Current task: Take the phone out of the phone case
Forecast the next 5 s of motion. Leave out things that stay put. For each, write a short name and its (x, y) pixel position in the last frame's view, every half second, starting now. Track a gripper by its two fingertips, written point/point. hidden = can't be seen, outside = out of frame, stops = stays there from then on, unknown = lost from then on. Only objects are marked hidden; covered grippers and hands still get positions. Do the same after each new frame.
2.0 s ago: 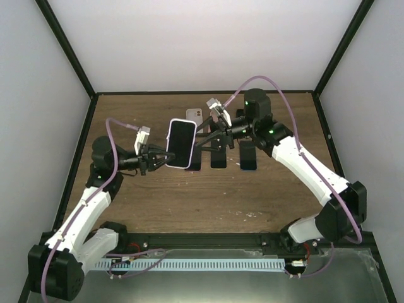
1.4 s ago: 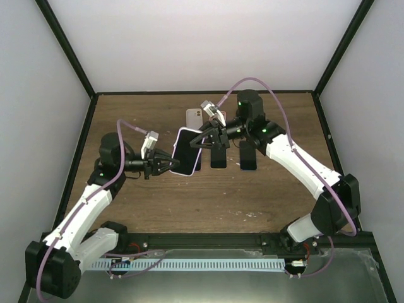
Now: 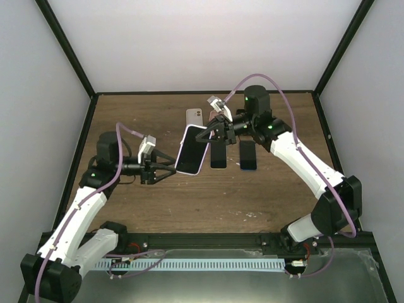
black-screen phone with silver edge: (193, 150) (193, 146) (195, 145) (200, 149) (199, 146) (198, 147) (196, 148) (197, 149) (195, 149) (189, 151) (179, 140)
lavender phone case: (193, 150) (193, 146) (195, 145) (200, 149) (199, 146) (198, 147) (196, 148) (196, 149) (195, 148) (189, 151) (179, 141)
robot's left gripper: (176, 162)/(176, 172) (174, 158)/(176, 164) (172, 153)/(175, 158) (172, 156)/(174, 165) (177, 163)/(176, 171) (178, 160)/(178, 168) (179, 161)/(179, 169) (179, 160)/(179, 166) (181, 160)/(181, 164) (184, 162)/(184, 163) (174, 152)/(174, 152)
robot's right gripper: (197, 139)/(196, 137) (197, 136)/(197, 135) (199, 136)/(198, 135) (206, 137)/(204, 135) (204, 135)/(203, 133) (203, 136)/(202, 135) (200, 138)/(199, 136) (200, 139)/(199, 137) (199, 139)/(198, 138) (190, 142)/(189, 141) (190, 133)/(189, 128)

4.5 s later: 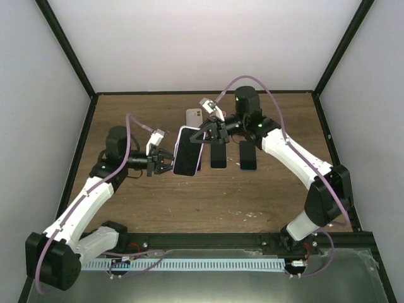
black-screen phone with silver edge: (188, 151) (178, 139) (171, 132) (166, 131) (167, 132) (167, 132) (169, 135) (169, 134) (172, 128) (179, 120) (188, 114)
lavender phone case: (188, 151) (178, 140) (171, 133) (166, 133) (166, 133) (166, 134) (168, 136) (166, 136) (162, 134) (163, 127) (170, 121)
robot's left gripper: (183, 162)/(183, 163) (174, 151)/(174, 152) (166, 142)/(167, 141) (165, 142)/(165, 141) (165, 141)/(166, 141) (165, 141)/(165, 141) (169, 144)/(169, 143) (167, 146)/(167, 145) (158, 145)/(159, 144) (159, 136)/(160, 136) (167, 129)/(168, 128)
robot's right gripper: (190, 141)/(189, 140) (190, 132)/(190, 126) (184, 129)/(189, 116) (166, 150)/(170, 134) (167, 148)/(171, 133) (169, 144)/(171, 136) (169, 135)/(171, 129) (171, 136)/(171, 135) (171, 127)/(171, 125) (183, 117)/(184, 115) (190, 112)/(191, 110)

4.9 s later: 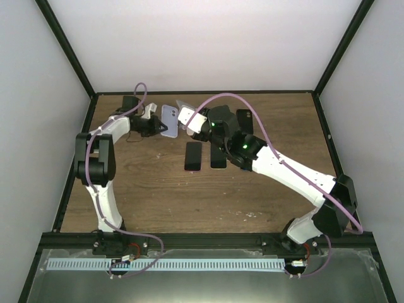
black-screen phone with silver edge: (187, 114) (188, 115) (188, 116) (187, 115) (187, 117) (178, 121) (170, 128) (169, 128) (164, 128) (164, 140) (165, 153)
robot's left gripper: (165, 129)/(166, 128) (169, 128)/(170, 128) (160, 130)/(170, 126) (149, 130)/(165, 123) (145, 121)/(158, 114) (157, 132)/(160, 126) (165, 133)/(166, 130) (165, 132)/(165, 131) (160, 130)/(160, 130) (160, 148)/(160, 147) (161, 154)/(162, 153)
robot's right gripper: (190, 112)/(191, 110) (190, 113)/(191, 112) (190, 114)/(191, 113) (189, 113)/(190, 112) (186, 122)/(187, 121) (178, 131)/(178, 130) (170, 139)/(170, 139) (170, 142)/(170, 136) (177, 148)/(179, 129) (194, 138)/(203, 114) (209, 134)/(223, 111)

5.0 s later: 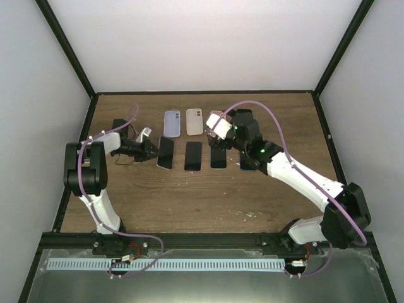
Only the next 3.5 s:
robot's left gripper: (161, 154)/(162, 153) (166, 154)/(166, 154) (166, 154)/(168, 153) (156, 153)/(168, 148) (118, 132)/(137, 129) (117, 148)/(138, 148) (119, 143)/(140, 144) (122, 136)/(143, 138)
robot's right gripper: (209, 134)/(223, 111) (213, 134)/(230, 113) (215, 134)/(231, 114) (220, 130)/(238, 112) (251, 128)/(273, 120) (259, 143)/(281, 138) stops

